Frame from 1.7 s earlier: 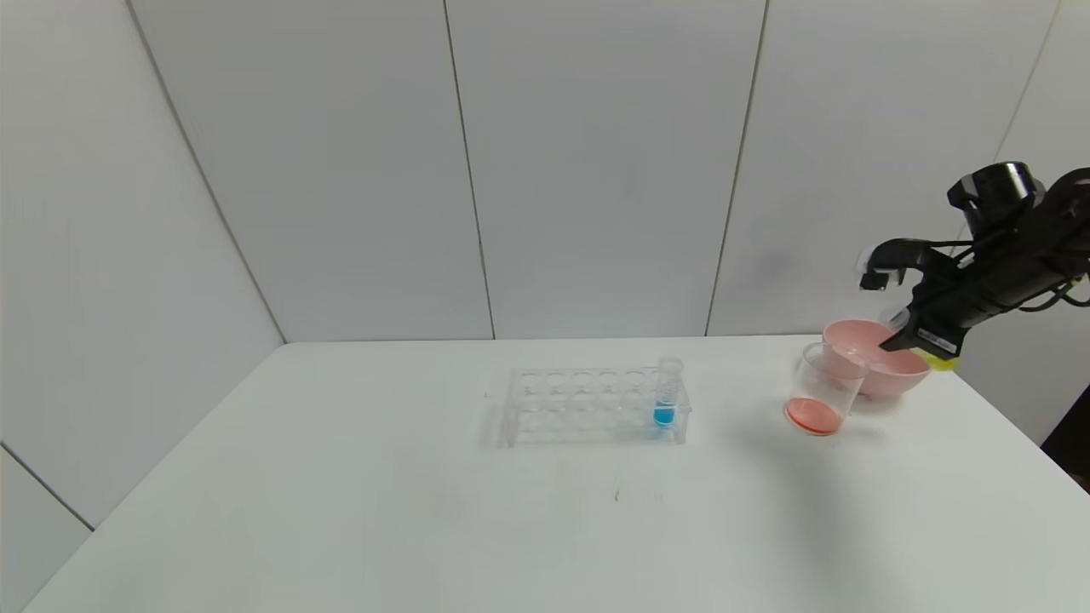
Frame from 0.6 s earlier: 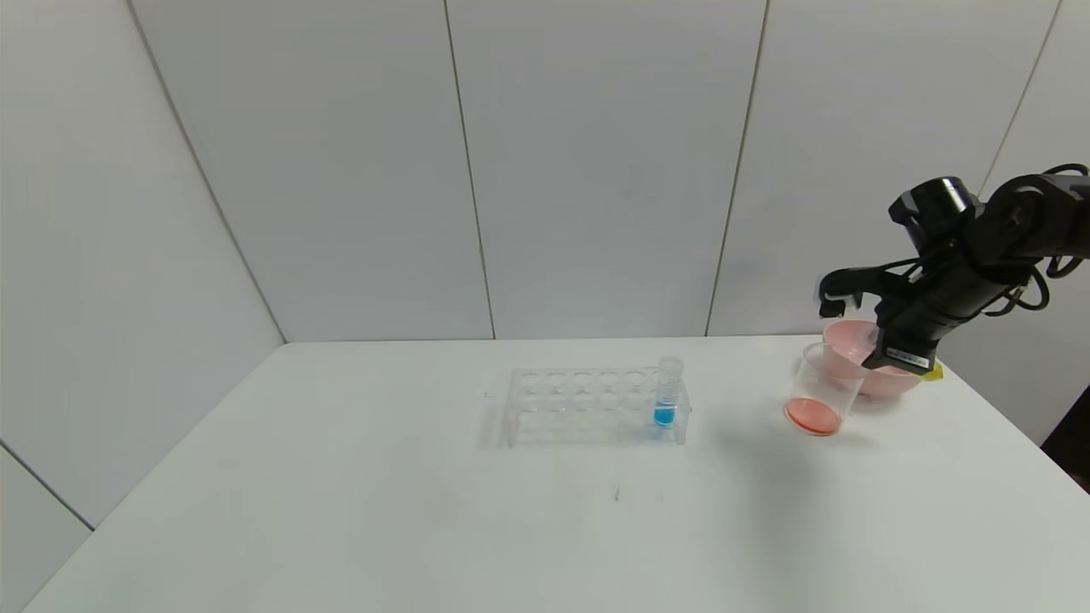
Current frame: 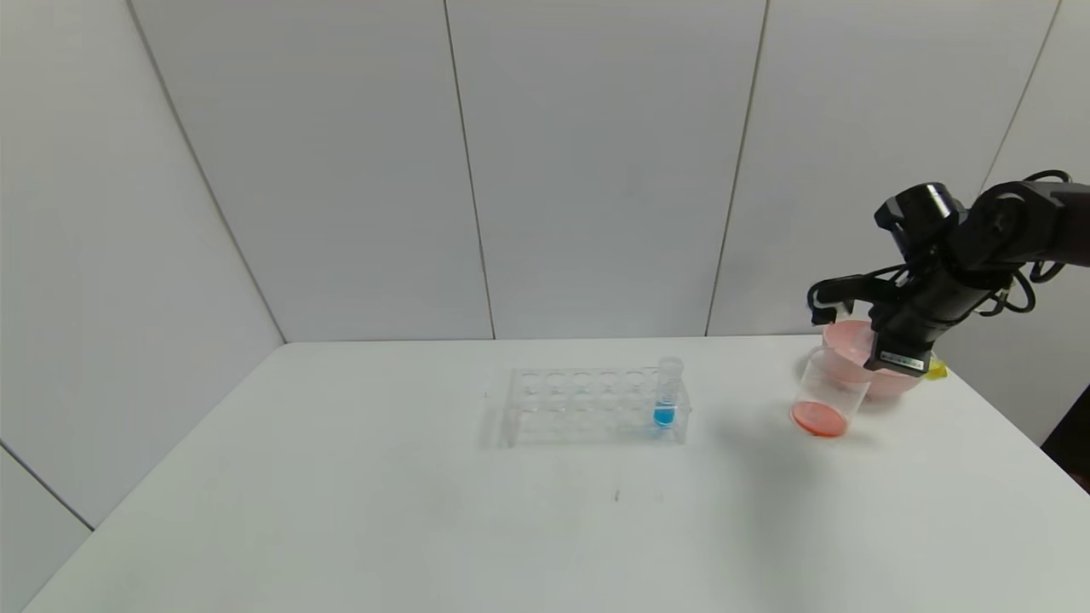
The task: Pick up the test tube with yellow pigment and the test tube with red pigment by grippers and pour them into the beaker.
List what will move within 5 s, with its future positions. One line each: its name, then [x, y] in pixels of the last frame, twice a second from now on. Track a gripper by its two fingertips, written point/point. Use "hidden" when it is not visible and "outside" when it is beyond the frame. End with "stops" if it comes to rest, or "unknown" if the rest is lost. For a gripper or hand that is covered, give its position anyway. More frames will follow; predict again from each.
test tube with yellow pigment: [903, 354] [913, 345] [922, 344] [924, 350] [922, 352] [919, 351] [920, 345] [921, 336] [923, 329] [925, 327] [910, 331]
robot's right gripper: [870, 365]/[874, 347] [872, 361]/[875, 342] [898, 356]/[899, 335] [898, 363]/[898, 342] [897, 365]/[896, 344] [894, 365]/[893, 345] [899, 360]/[896, 339] [900, 350]/[895, 329] [907, 343]/[901, 321] [904, 342]/[897, 320] [895, 345]/[890, 323]

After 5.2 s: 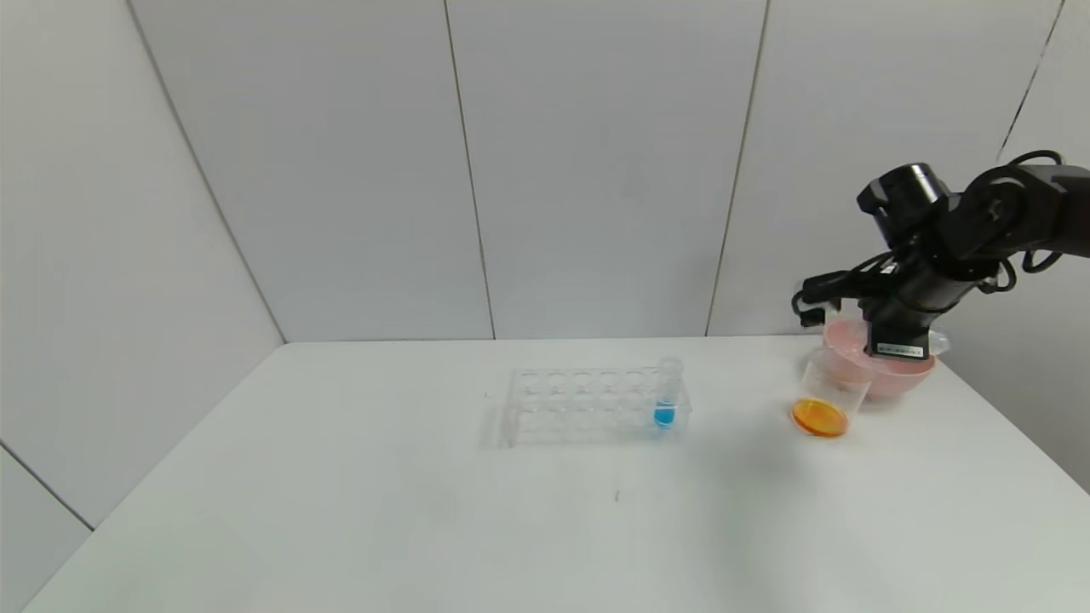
test tube with yellow pigment: [901, 334] [924, 304] [946, 275] [966, 249] [943, 278] [922, 305] [906, 326] [880, 364] stops
robot's right gripper: [876, 349]/[875, 328] [898, 338]/[905, 322] [932, 289]/[947, 285] [937, 237]/[954, 234] [930, 253]/[948, 252] [907, 287]/[924, 285] [894, 304]/[911, 302] [885, 308]/[917, 305] [879, 307]/[925, 304] [848, 296]/[906, 294] [792, 282]/[857, 280]

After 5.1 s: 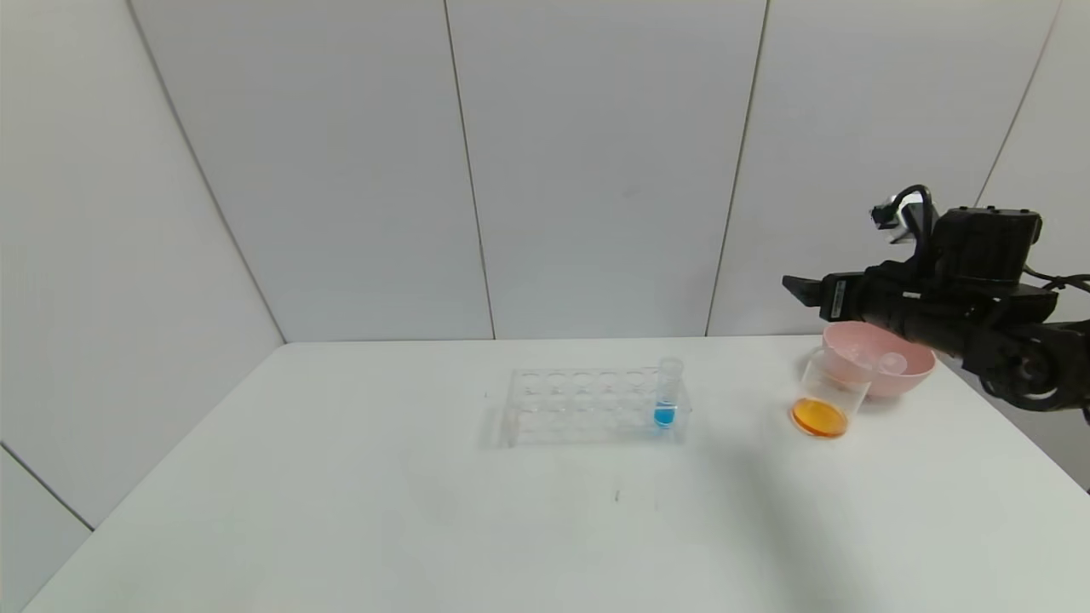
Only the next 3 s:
robot's right gripper: [791, 281]/[857, 278] [858, 266]/[939, 263] [1081, 235]/outside outside stops

